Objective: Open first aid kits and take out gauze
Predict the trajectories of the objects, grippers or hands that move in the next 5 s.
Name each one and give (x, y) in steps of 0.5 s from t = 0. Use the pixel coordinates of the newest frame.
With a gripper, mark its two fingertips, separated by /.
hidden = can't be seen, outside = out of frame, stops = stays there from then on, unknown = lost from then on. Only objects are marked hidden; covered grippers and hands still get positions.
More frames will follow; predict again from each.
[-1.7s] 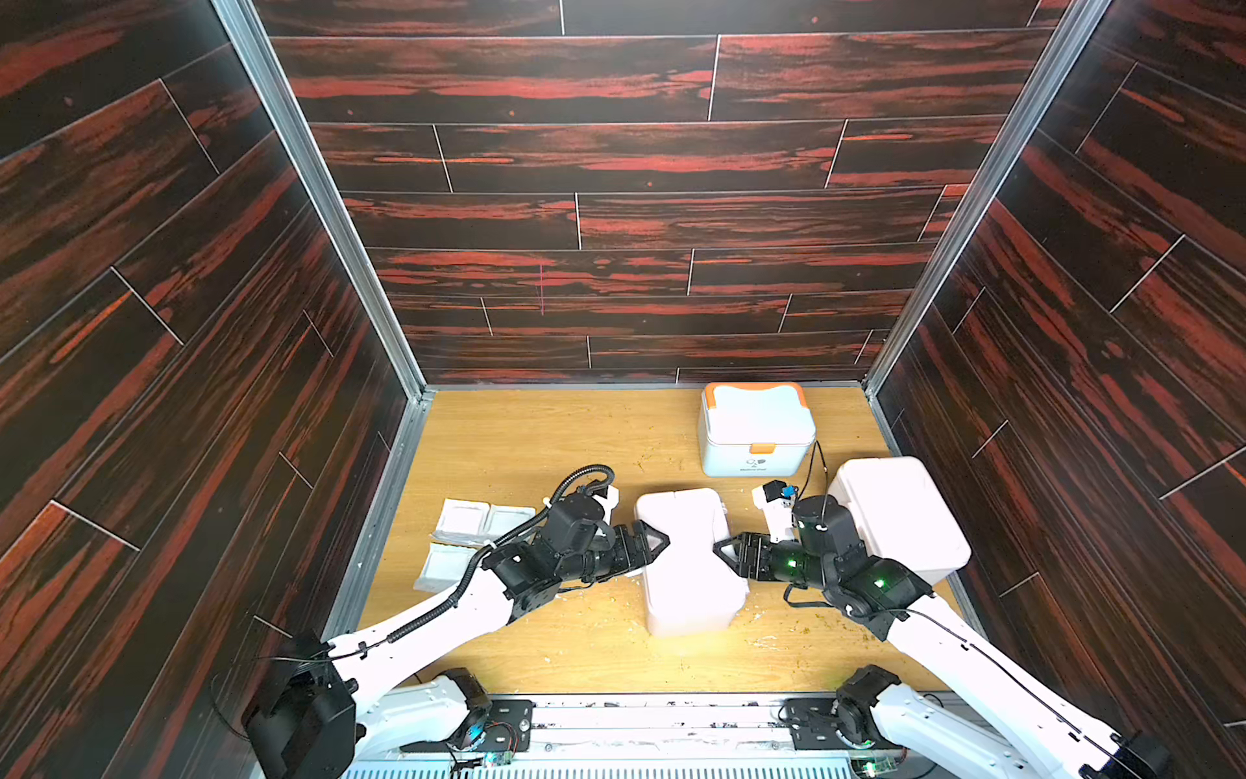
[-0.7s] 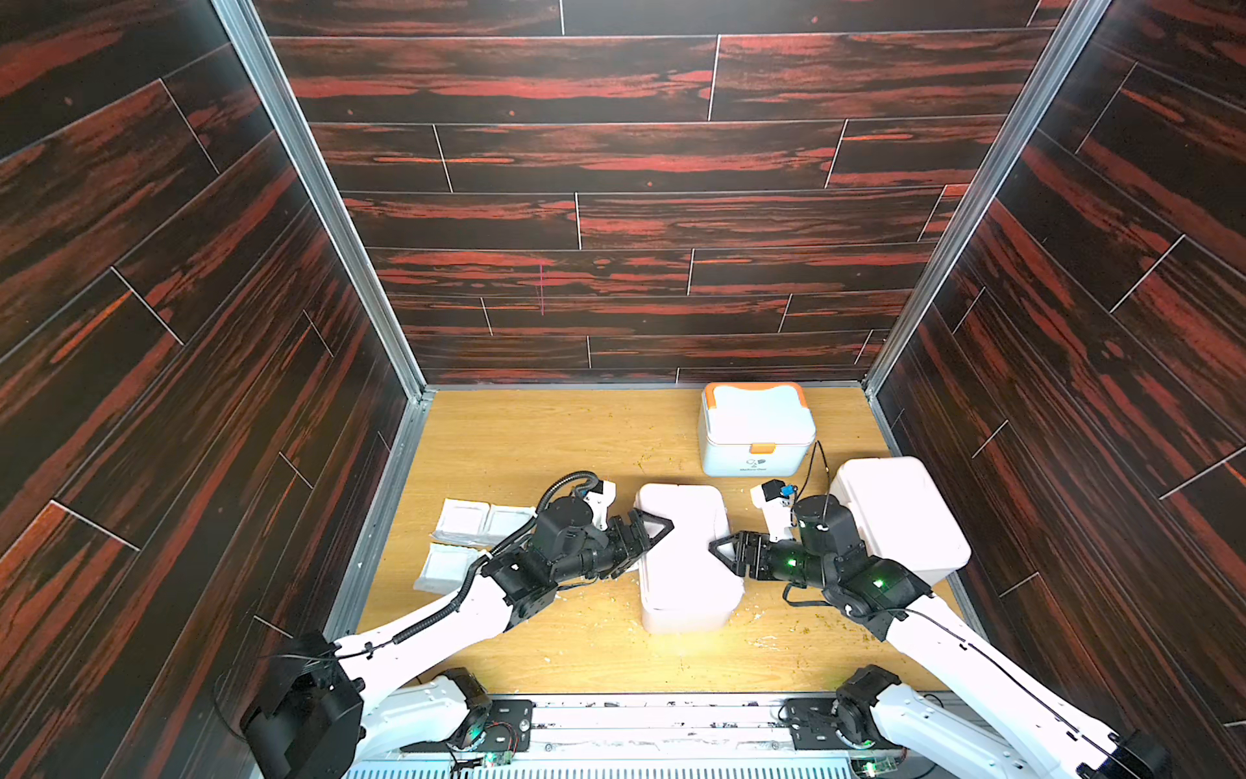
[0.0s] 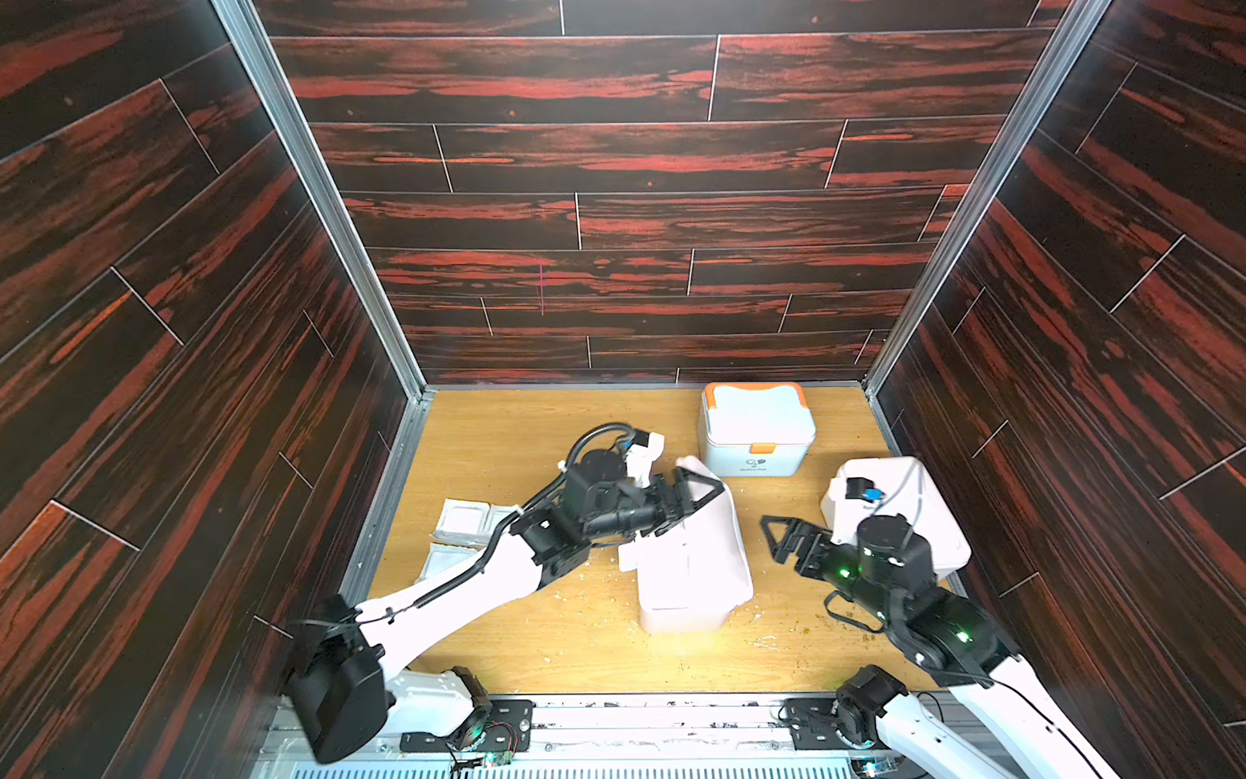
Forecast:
pink first aid kit with hinged lid: (693, 547) (707, 552) (720, 557) stops
robot's left gripper: (698, 505)/(724, 488) (784, 488)/(821, 477) (771, 501)/(811, 494) (699, 491)/(745, 492) (649, 511)/(699, 504) (650, 514)/(689, 505) (670, 512)/(686, 509) (677, 513)/(678, 513) (676, 506)/(677, 506) (673, 511)/(674, 511) (655, 489)/(656, 489)
robot's right gripper: (762, 520)/(804, 532) (821, 520)/(868, 544) (839, 530)/(882, 545) (781, 520)/(825, 525) (735, 525)/(778, 529) (715, 537)/(753, 533) stops

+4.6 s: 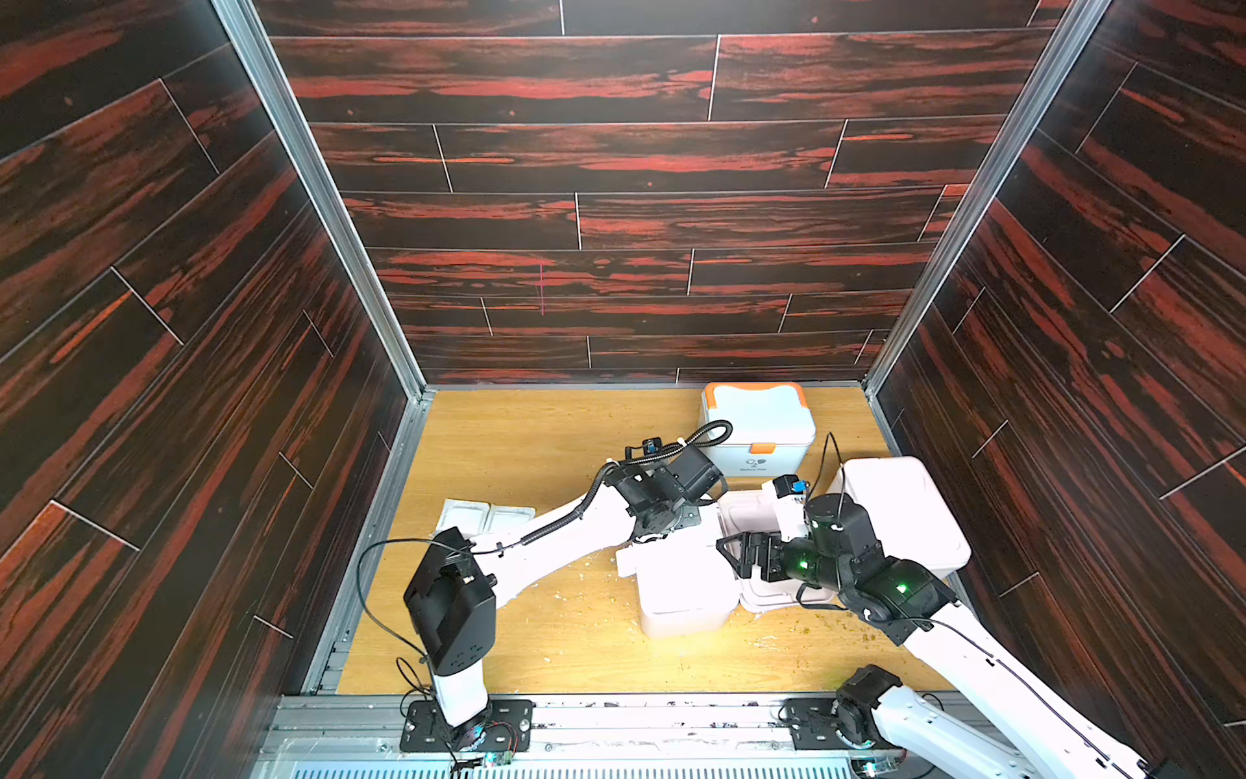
white gauze packet: (683, 528) hidden hidden hidden hidden hidden hidden (565, 528) stops
robot's left gripper: (672, 510)/(673, 510) (638, 487)/(639, 486) (545, 503)/(546, 502) (528, 519)/(528, 519) (541, 534)/(541, 534) (546, 539)/(546, 536) (547, 556)/(552, 514) (534, 523)/(541, 477) (512, 510)/(544, 475) (548, 500)/(590, 482) (567, 501)/(610, 498)
robot's right gripper: (717, 545)/(757, 541) (709, 549)/(746, 541) (672, 560)/(707, 538) (670, 560)/(707, 539) (672, 563)/(709, 541) (672, 563)/(709, 542) (674, 561)/(712, 541) (705, 547)/(747, 528) (747, 538)/(792, 525) (732, 532)/(780, 527) (700, 538)/(747, 533)

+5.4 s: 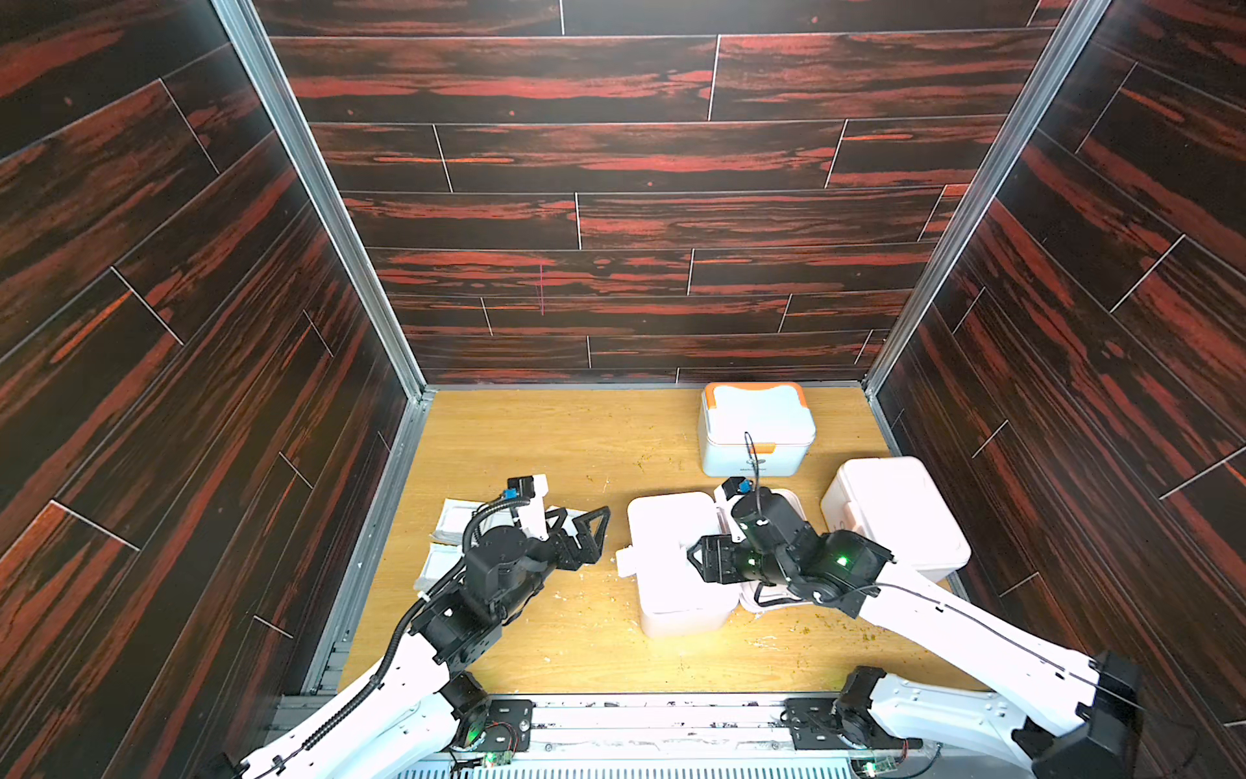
white gauze packet: (685, 578) (685, 578) (685, 578) (685, 578) (718, 552) (733, 531) (681, 530) (627, 536) (575, 561) (560, 573) (555, 578)
robot's left gripper: (566, 510)/(607, 510) (547, 517)/(587, 515) (548, 520)/(588, 517) (547, 518)/(588, 514) (548, 502)/(590, 497) (556, 492)/(597, 485) (535, 502)/(577, 495) (498, 522)/(538, 515) (474, 536)/(514, 527) (462, 538)/(502, 529) (458, 539)/(501, 530)
robot's right gripper: (689, 555)/(722, 552) (681, 567)/(699, 565) (682, 575)/(692, 574) (695, 571)/(696, 571) (715, 543)/(716, 543) (741, 531)/(741, 530) (691, 532)/(692, 532) (630, 537)/(631, 536) (573, 561)/(574, 560) (551, 585)/(552, 584) (543, 587)/(543, 585)

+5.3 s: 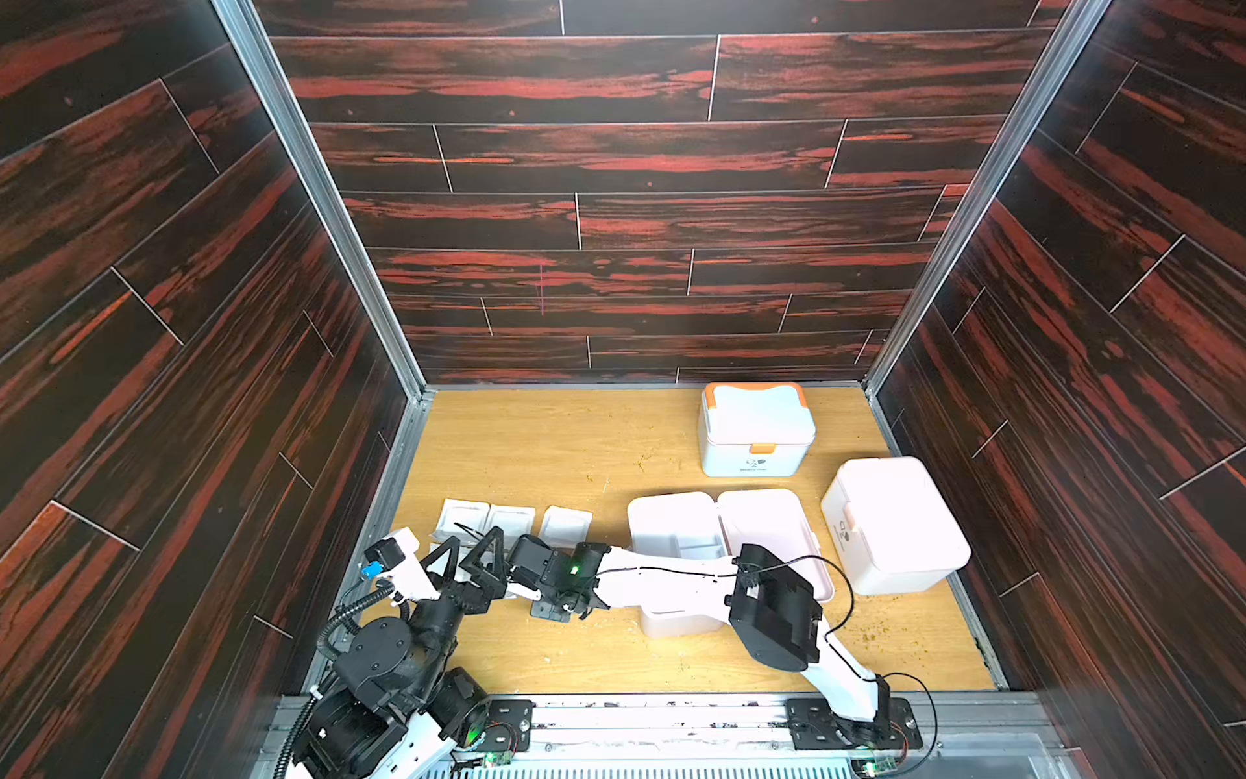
robot's left gripper: (458, 539)/(500, 530) (459, 539)/(502, 530) (448, 539)/(491, 529) (475, 520)/(522, 510) (538, 505)/(585, 493) (559, 509)/(602, 491) (568, 522)/(609, 510) (580, 530)/(620, 531) (597, 549)/(630, 552) (586, 557)/(621, 561) (581, 551)/(615, 555)
robot's right gripper: (546, 586)/(546, 585) (543, 601)/(551, 575) (547, 612)/(567, 563) (602, 603)/(630, 545) (661, 576)/(702, 533) (702, 532)/(747, 517) (668, 513)/(707, 510) (667, 518)/(697, 520) (668, 527)/(684, 528) (672, 532)/(678, 532) (673, 528)/(674, 528)

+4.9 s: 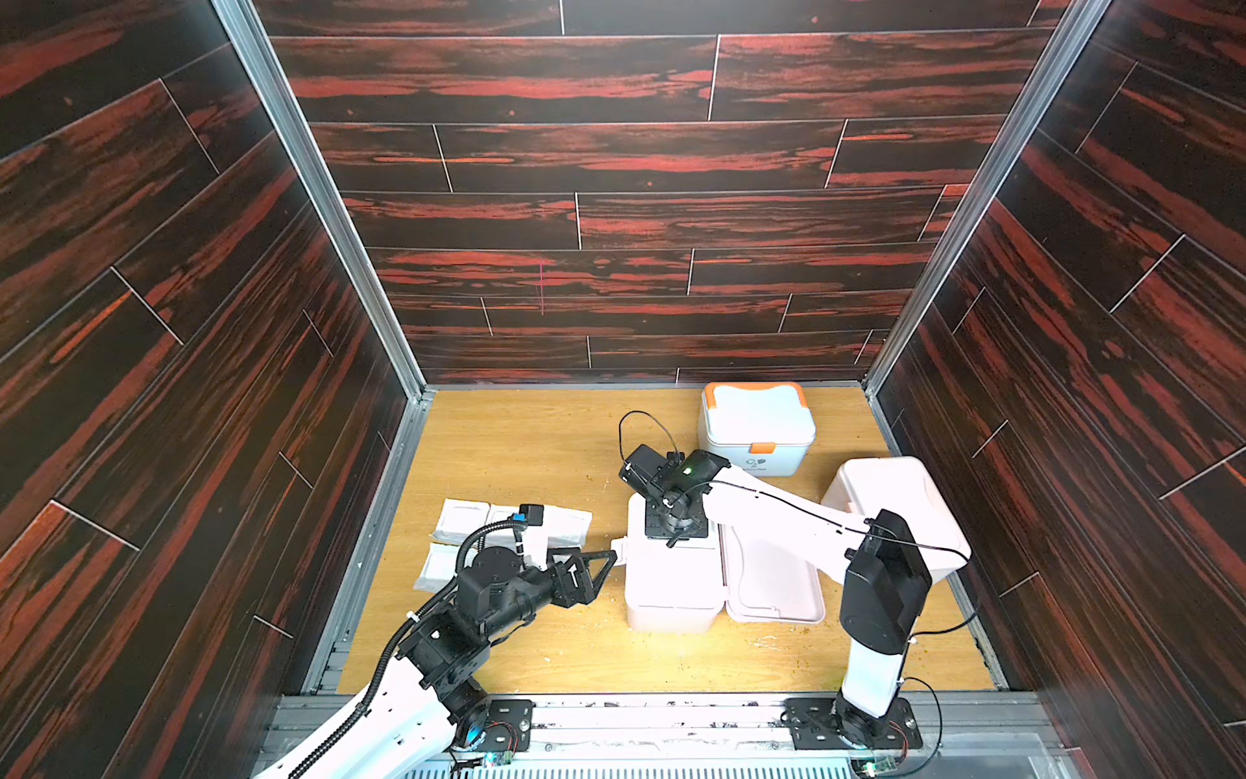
white inner tray: (674, 551) (674, 547) (702, 531) (750, 508) (862, 526) (882, 536) (810, 521) (726, 515) (687, 524) (674, 532) (672, 539)
robot's left gripper: (580, 551)/(615, 556) (584, 552)/(618, 554) (583, 546)/(616, 549) (580, 517)/(615, 524) (548, 506)/(584, 520) (538, 506)/(573, 520) (585, 498)/(624, 507) (590, 516)/(628, 526) (571, 519)/(610, 530) stops
robot's right gripper: (672, 529)/(674, 529) (675, 519)/(677, 519) (685, 496)/(687, 496) (750, 475)/(752, 475) (860, 498)/(861, 498) (886, 506)/(888, 506) (784, 485)/(786, 485) (700, 483)/(702, 483) (687, 498)/(688, 499) (674, 504)/(675, 505) (670, 516)/(672, 516)

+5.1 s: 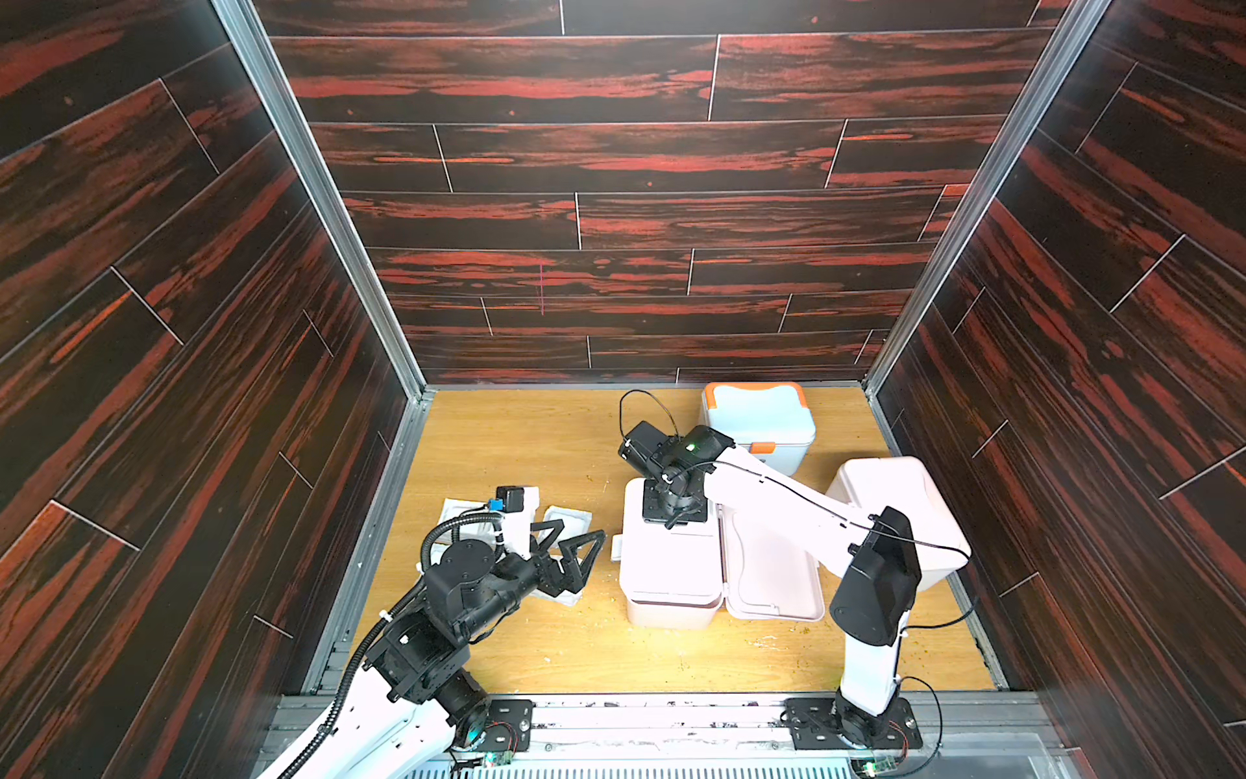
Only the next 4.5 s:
robot's left gripper: (564, 523)/(603, 535) (564, 524)/(603, 535) (565, 524)/(605, 535) (565, 524)/(604, 535) (562, 523)/(602, 534) (565, 519)/(604, 528) (600, 518)/(642, 525) (654, 528)/(702, 539) (660, 544)/(708, 554) (667, 546)/(714, 553)
robot's right gripper: (670, 517)/(671, 517) (676, 521)/(677, 521) (674, 526)/(675, 526) (670, 526)/(672, 527) (655, 519)/(672, 519) (661, 490)/(713, 494) (724, 512)/(774, 516) (787, 523)/(827, 548) (780, 536)/(807, 566) (769, 530)/(787, 558)

